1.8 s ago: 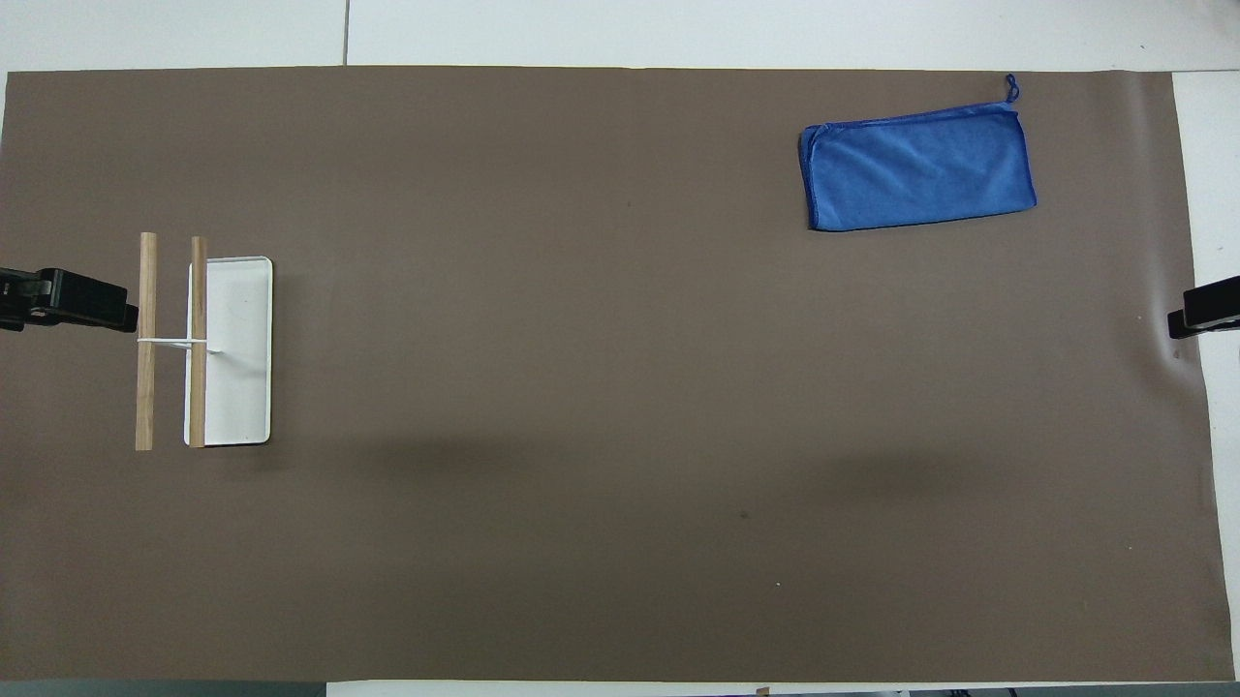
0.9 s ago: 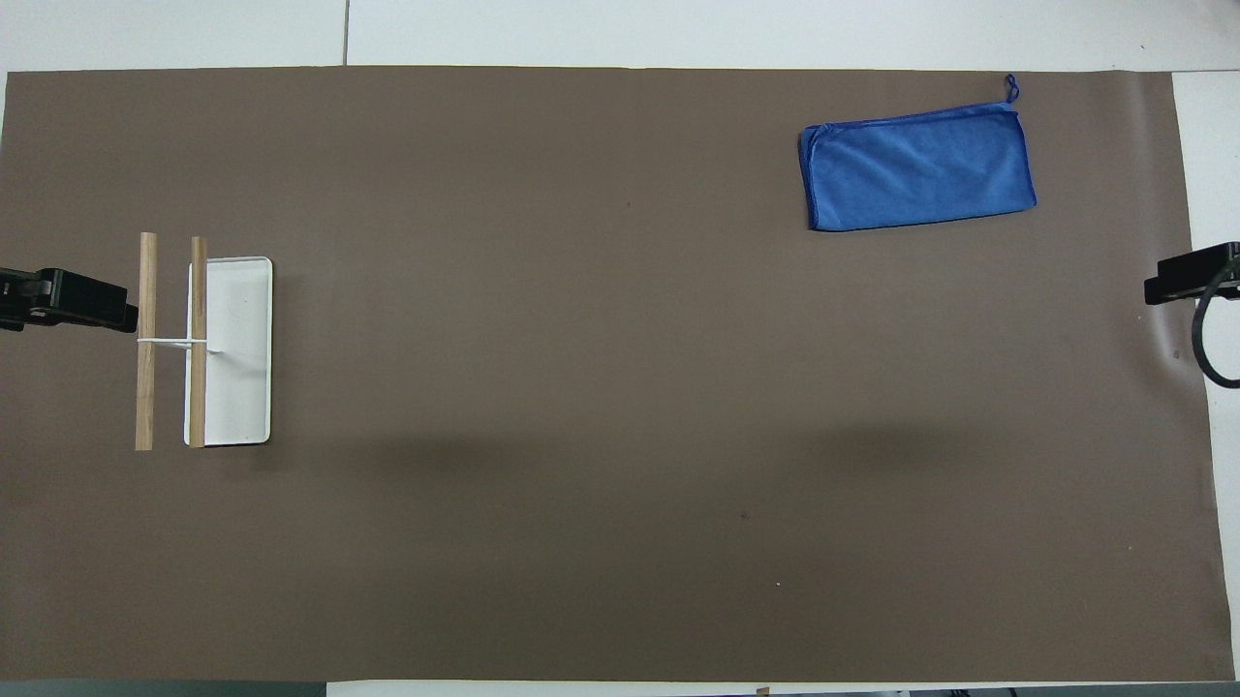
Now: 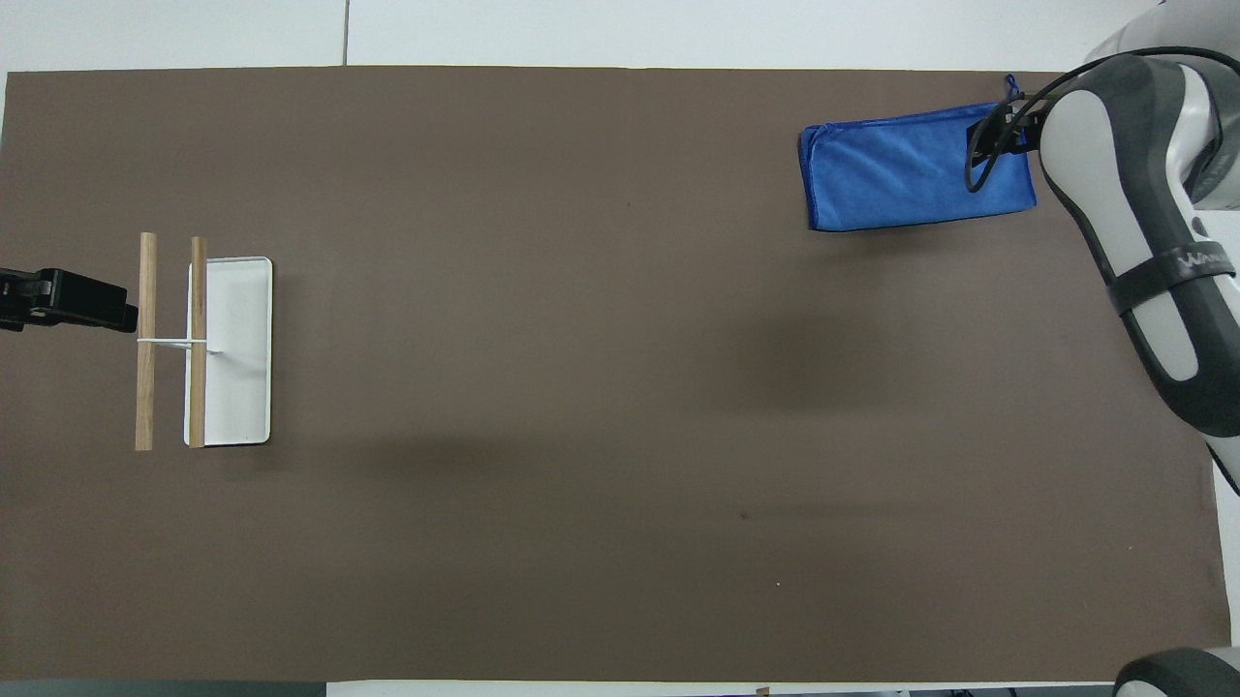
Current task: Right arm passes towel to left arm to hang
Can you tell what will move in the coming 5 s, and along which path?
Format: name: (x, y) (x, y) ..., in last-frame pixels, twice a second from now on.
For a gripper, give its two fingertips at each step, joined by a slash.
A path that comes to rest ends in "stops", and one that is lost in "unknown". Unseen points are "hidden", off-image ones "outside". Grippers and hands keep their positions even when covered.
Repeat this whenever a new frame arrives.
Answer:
blue towel: (918, 168) (918, 168) (918, 168) (918, 169) (917, 171) (917, 173) (907, 174) (875, 171) (764, 184) (559, 221) (403, 242)
robot's left gripper: (124, 318)/(17, 318) (124, 318)/(17, 318) (124, 318)/(17, 318) (124, 318)/(17, 318) (124, 318)/(17, 318) (122, 318)/(16, 319) (119, 318)/(13, 320) (116, 318)/(9, 320) (115, 316)/(8, 322) (157, 305)/(67, 328) (251, 234)/(200, 292)
robot's right gripper: (1043, 162)/(967, 160) (996, 169)/(929, 175) (974, 178)/(913, 192) (964, 176)/(903, 192) (953, 178)/(911, 189) (940, 184)/(932, 186) (946, 185)/(938, 187) (908, 174)/(899, 174) (792, 165)/(782, 161) (568, 209)/(560, 199) (413, 232)/(408, 219)

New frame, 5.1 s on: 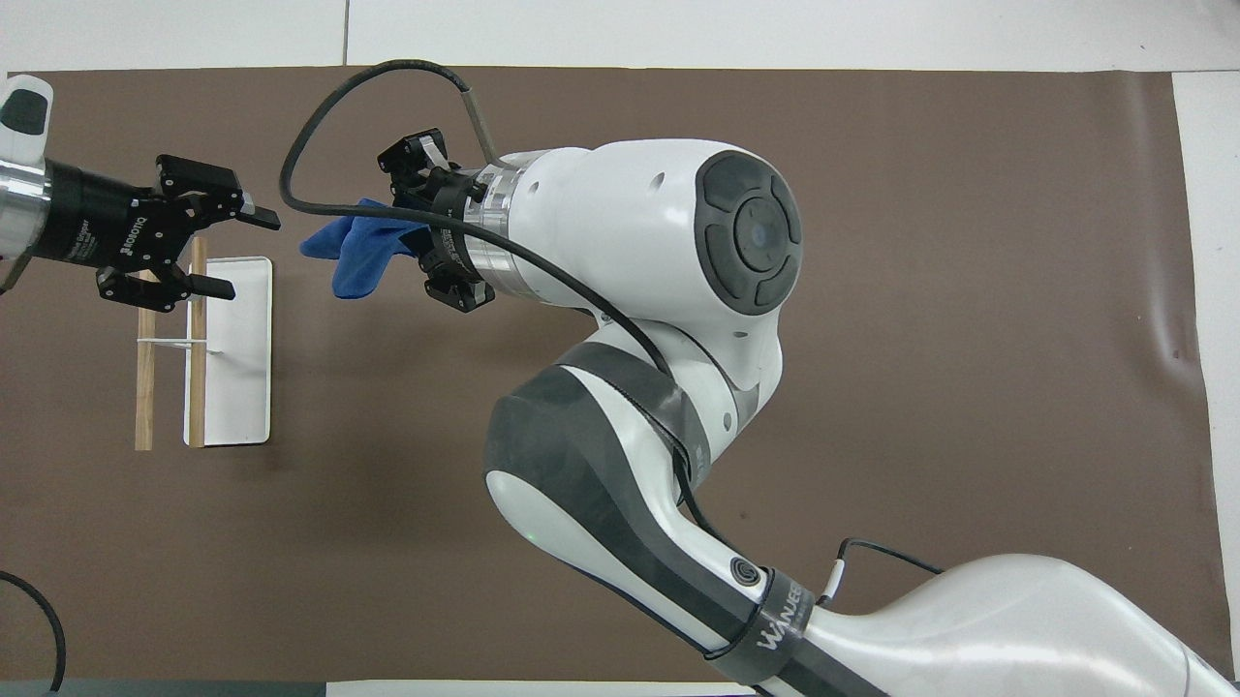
blue towel: (372, 244) (374, 244) (374, 244) (374, 244) (378, 240) (380, 243) (390, 253) (335, 246) (284, 265) (242, 279) (247, 296)
robot's left gripper: (271, 222)/(230, 287) (297, 187)/(283, 266) (345, 188)/(329, 271) (396, 191)/(382, 260) (392, 195)/(385, 234) (385, 212)/(384, 214) (372, 207)/(372, 209) (332, 204)/(332, 206) (242, 192)/(241, 194) (204, 219)/(203, 219) (212, 237)/(210, 237)
robot's right gripper: (399, 228)/(394, 216) (400, 229)/(395, 216) (400, 229)/(395, 216) (400, 229)/(395, 216) (400, 228)/(396, 216) (400, 228)/(396, 216) (403, 232)/(395, 211) (430, 265)/(396, 167) (587, 251)/(526, 177) (928, 218)/(844, 191) (1208, 252)/(1095, 239)

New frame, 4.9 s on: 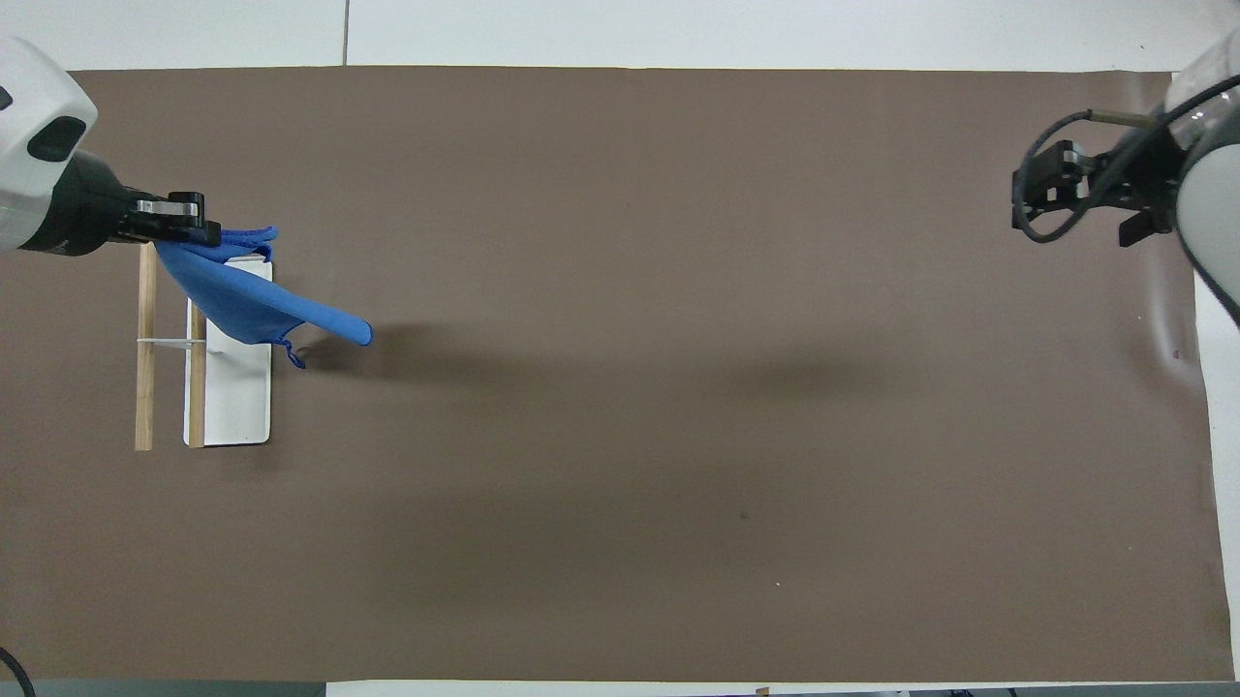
blue towel: (248, 296) (245, 296) (212, 305) (140, 310) (144, 316) (162, 323) (190, 325) stops
robot's left gripper: (212, 233)/(209, 234) (205, 239)/(203, 238) (147, 246)/(145, 245) (17, 258)/(15, 256) (19, 282)/(17, 281) (49, 281)/(47, 280) (76, 278)/(9, 258) (192, 299)/(103, 298) (221, 295)/(125, 304) (179, 277)/(77, 289) (120, 282)/(17, 293)
robot's right gripper: (1121, 236)/(1020, 220) outside/(1181, 298) outside/(1171, 297) outside/(1167, 312) outside/(1153, 319) stops

